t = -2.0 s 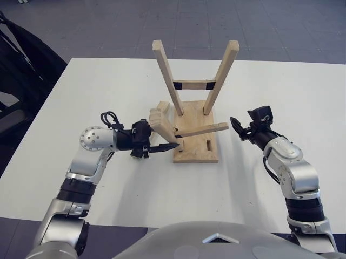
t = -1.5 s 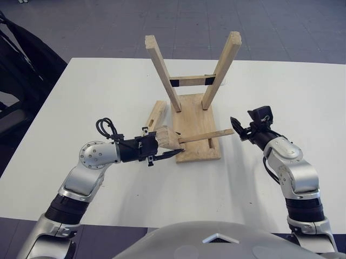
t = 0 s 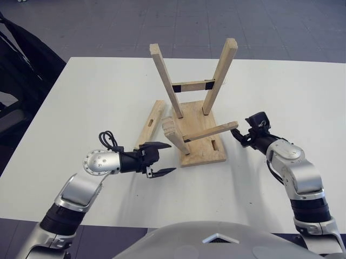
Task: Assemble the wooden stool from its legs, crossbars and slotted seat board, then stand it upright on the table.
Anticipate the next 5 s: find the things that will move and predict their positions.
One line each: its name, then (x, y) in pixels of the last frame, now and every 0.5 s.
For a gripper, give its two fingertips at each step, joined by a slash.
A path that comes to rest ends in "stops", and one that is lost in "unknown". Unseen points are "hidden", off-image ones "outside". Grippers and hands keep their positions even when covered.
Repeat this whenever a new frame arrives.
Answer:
wooden stool frame: (195, 112) (195, 112) (191, 109) (183, 98) (183, 98) (183, 98) (182, 98) (178, 90) stops
slotted wooden leg: (150, 128) (150, 128) (150, 128) (150, 128) (150, 128) (150, 128) (150, 128) (148, 128) (148, 128) (148, 128) (96, 71)
left gripper: (176, 168)/(172, 146) (183, 166)/(174, 147) (180, 168)/(171, 149) (162, 121)/(151, 107) (102, 0)/(89, 0) (172, 0)/(154, 0) (186, 53)/(169, 50) (146, 47)/(127, 46) (121, 109)/(101, 107) (150, 147)/(135, 144) (107, 97)/(90, 98)
right gripper: (230, 128)/(245, 119) (223, 141)/(237, 132) (219, 148)/(231, 138) (214, 147)/(226, 138) (215, 145)/(228, 135) (214, 144)/(227, 134) (214, 144)/(227, 135) (215, 144)/(227, 135) (216, 145)/(229, 136) (216, 144)/(229, 135) (227, 119)/(242, 112)

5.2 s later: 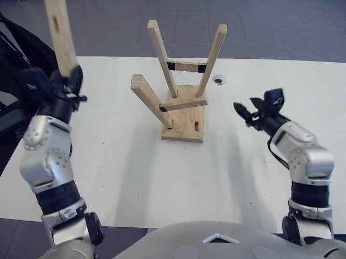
wooden stool frame: (178, 90) (178, 90) (178, 90) (178, 90) (178, 90) (178, 90) (178, 90) (178, 90) (178, 90) (183, 94) (191, 93)
slotted wooden leg: (61, 33) hidden (182, 16) (195, 29) (220, 34) (248, 36) (277, 39) (246, 69) (221, 87) (224, 104) (228, 105)
left gripper: (79, 65)/(61, 68) (129, 10)/(111, 7) (176, 54)/(156, 38) (183, 72)/(165, 54) (174, 92)/(158, 77) (161, 114)/(146, 100) (148, 135)/(135, 124) (158, 138)/(146, 127) (165, 138)/(154, 127) (162, 139)/(151, 128) (148, 114)/(133, 104)
right gripper: (234, 103)/(250, 98) (228, 1)/(249, 0) (204, 6)/(213, 2) (196, 20)/(196, 14) (208, 36)/(208, 28) (225, 52)/(228, 42) (243, 68)/(247, 57) (220, 97)/(224, 86) (202, 112)/(208, 101) (206, 125)/(207, 111) (209, 125)/(211, 112)

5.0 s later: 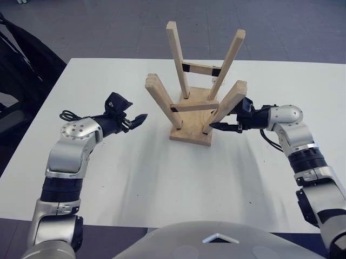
wooden stool frame: (191, 93) (191, 90) (191, 87) (191, 88) (191, 88) (189, 87) (190, 87) (191, 87) (195, 89) (194, 88) (194, 85)
slotted wooden leg: (228, 105) (225, 101) (223, 100) (223, 101) (223, 101) (222, 100) (223, 101) (224, 101) (228, 103) (227, 102) (226, 99)
left gripper: (148, 114)/(133, 104) (185, 85)/(172, 79) (207, 79)/(199, 69) (212, 98)/(207, 83) (213, 100)/(210, 87) (172, 43)/(162, 37) (49, 0)/(35, 0) (131, 91)/(125, 91) (162, 106)/(158, 102) (153, 92)/(147, 89) (164, 111)/(160, 107)
right gripper: (209, 125)/(211, 112) (207, 121)/(210, 109) (205, 120)/(210, 108) (206, 120)/(210, 108) (206, 120)/(210, 108) (204, 119)/(209, 108) (204, 120)/(209, 108) (205, 121)/(210, 109) (209, 122)/(213, 110) (208, 122)/(212, 110) (208, 118)/(212, 107)

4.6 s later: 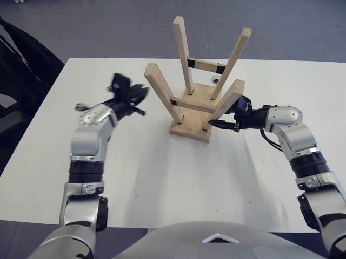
wooden stool frame: (193, 88) (194, 85) (190, 90) (188, 96) (190, 96) (192, 96) (195, 95) (202, 93) (208, 91) (210, 87) (210, 86)
slotted wooden leg: (227, 102) (225, 98) (228, 101) (230, 109) (233, 107) (238, 106) (239, 107) (243, 109) (246, 111) (236, 105) (236, 105)
left gripper: (149, 88)/(143, 85) (168, 117)/(164, 113) (161, 130)/(157, 126) (157, 134)/(153, 131) (169, 138)/(165, 135) (169, 132)/(165, 129) (168, 131)/(164, 129) (168, 134)/(164, 131) (169, 136)/(164, 133) (171, 130)/(167, 128) (175, 117)/(171, 114)
right gripper: (208, 122)/(212, 110) (208, 117)/(212, 106) (210, 125)/(213, 110) (230, 114)/(238, 97) (248, 59)/(263, 45) (230, 26)/(247, 15) outside outside (216, 73)/(228, 56) (222, 72)/(233, 63) (241, 112)/(253, 105)

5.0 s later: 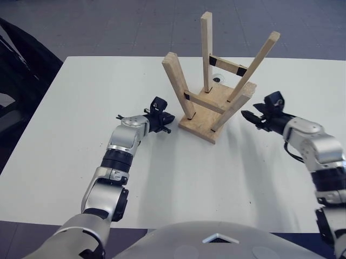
wooden stool frame: (210, 86) (226, 86) (220, 85) (192, 97) (186, 100) (186, 101) (186, 105) (188, 115) (189, 126) (194, 120) (198, 112)
slotted wooden leg: (236, 105) (261, 99) (259, 98) (236, 117) (230, 121) (230, 121) (229, 117) (224, 108) (219, 99) (226, 92) (233, 86)
left gripper: (175, 117)/(171, 114) (192, 129)/(189, 127) (189, 120)/(185, 118) (206, 140)/(202, 136) (163, 152)/(160, 146) (127, 135)/(124, 126) (142, 109)/(139, 101) (153, 95)/(151, 93) (163, 80)/(163, 86) (148, 81)/(146, 86) (134, 92)/(130, 91)
right gripper: (241, 112)/(253, 105) (238, 103)/(246, 95) (238, 106)/(247, 99) (245, 90)/(258, 84) (253, 109)/(260, 97) (253, 125)/(253, 106) (235, 113)/(237, 98) (221, 95)/(224, 89) (208, 77)/(212, 80) (232, 70)/(233, 78) (257, 75)/(254, 84)

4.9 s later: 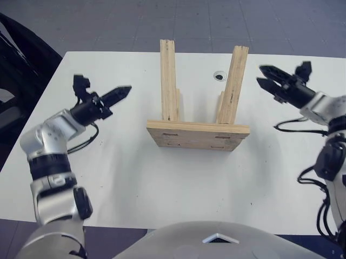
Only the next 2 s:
wooden stool frame: (198, 112) (198, 113) (197, 114) (196, 125) (183, 44)
slotted wooden leg: (234, 86) (232, 87) (231, 88) (232, 92) (214, 69)
left gripper: (131, 86)/(128, 87) (144, 113)/(141, 107) (157, 140)/(155, 126) (144, 136)/(142, 127) (133, 15)/(138, 43)
right gripper: (259, 67)/(256, 79) (245, 107)/(247, 105) (230, 146)/(237, 131) (242, 146)/(248, 135) (243, 22)/(243, 42)

